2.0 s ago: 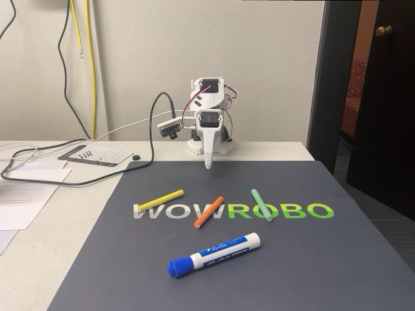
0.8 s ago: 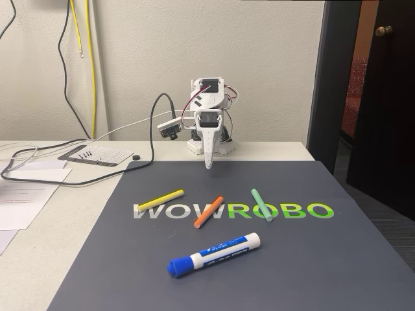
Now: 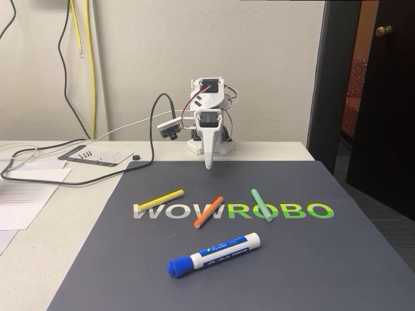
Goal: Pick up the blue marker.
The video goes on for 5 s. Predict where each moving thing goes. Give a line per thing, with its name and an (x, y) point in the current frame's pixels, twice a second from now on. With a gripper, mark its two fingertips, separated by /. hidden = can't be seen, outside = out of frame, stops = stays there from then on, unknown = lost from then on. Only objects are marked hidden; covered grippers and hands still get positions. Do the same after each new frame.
gripper: (208, 169)/(208, 168) (209, 161)/(209, 161) (212, 140)/(212, 140) (214, 129)/(214, 129) (219, 140)/(219, 140) (222, 163)/(224, 162) (227, 202)/(236, 202) (228, 222)/(242, 224) (222, 233)/(236, 235) (213, 238)/(232, 239) (199, 244)/(216, 247)

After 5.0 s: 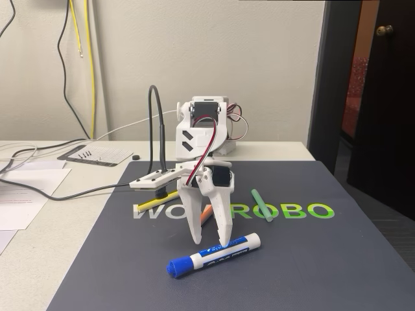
blue Expo marker: (214, 255) (214, 255) (213, 253) (209, 249) (213, 253) (211, 252) (221, 210) (230, 150) (236, 94) (228, 63) (220, 49)
gripper: (199, 244)/(216, 247) (212, 243)/(229, 247) (217, 244)/(235, 247) (217, 246)/(229, 248) (219, 246)/(224, 246) (220, 246)/(225, 247) (232, 205)/(236, 205) (239, 148)/(241, 146) (247, 97)/(248, 93) (238, 72)/(238, 68) (229, 58)/(229, 54)

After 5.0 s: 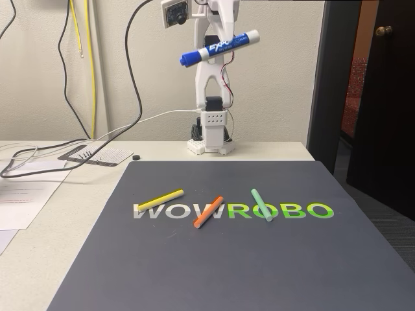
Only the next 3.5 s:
blue Expo marker: (220, 48) (218, 64) (216, 90) (215, 115) (211, 128) (206, 129) stops
gripper: (228, 57)/(228, 53) (223, 68)/(223, 65) (222, 96)/(223, 93) (223, 120)/(223, 117) (219, 133)/(219, 130) (214, 134)/(213, 131) stops

